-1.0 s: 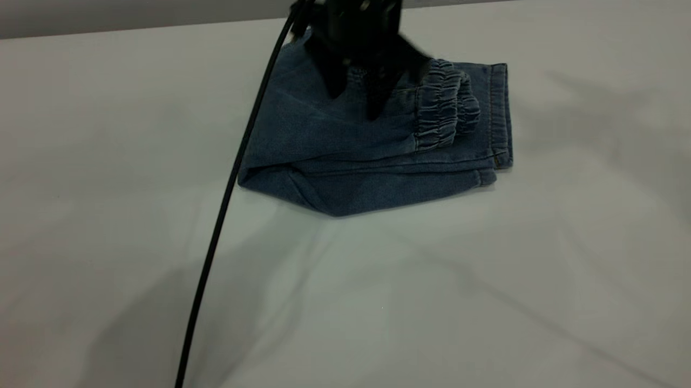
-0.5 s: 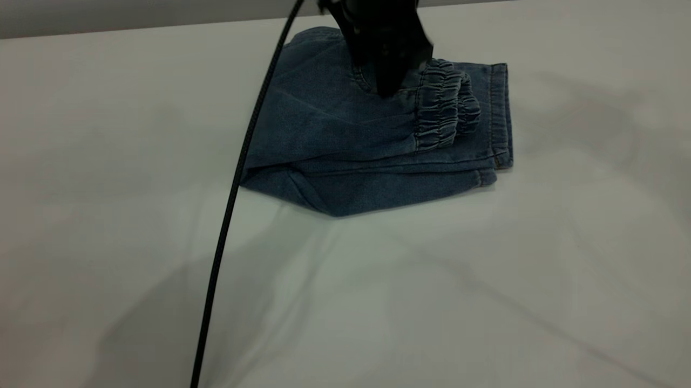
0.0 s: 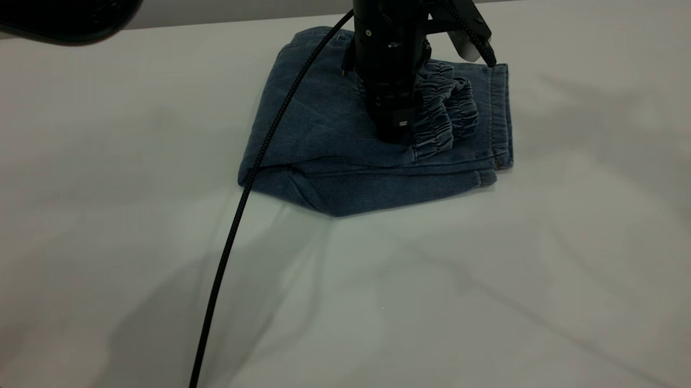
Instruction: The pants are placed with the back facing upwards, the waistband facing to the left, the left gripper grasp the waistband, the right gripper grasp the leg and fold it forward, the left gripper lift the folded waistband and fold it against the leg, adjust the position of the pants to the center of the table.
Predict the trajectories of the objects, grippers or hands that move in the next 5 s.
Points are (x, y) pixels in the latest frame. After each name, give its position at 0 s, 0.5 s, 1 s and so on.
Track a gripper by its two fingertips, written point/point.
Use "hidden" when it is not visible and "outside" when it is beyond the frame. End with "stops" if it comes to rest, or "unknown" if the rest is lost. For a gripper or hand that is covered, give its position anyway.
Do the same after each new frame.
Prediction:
black robot gripper: (392, 141)/(398, 140) (404, 140)/(411, 139) (431, 67)/(437, 65) outside outside outside outside outside outside outside outside

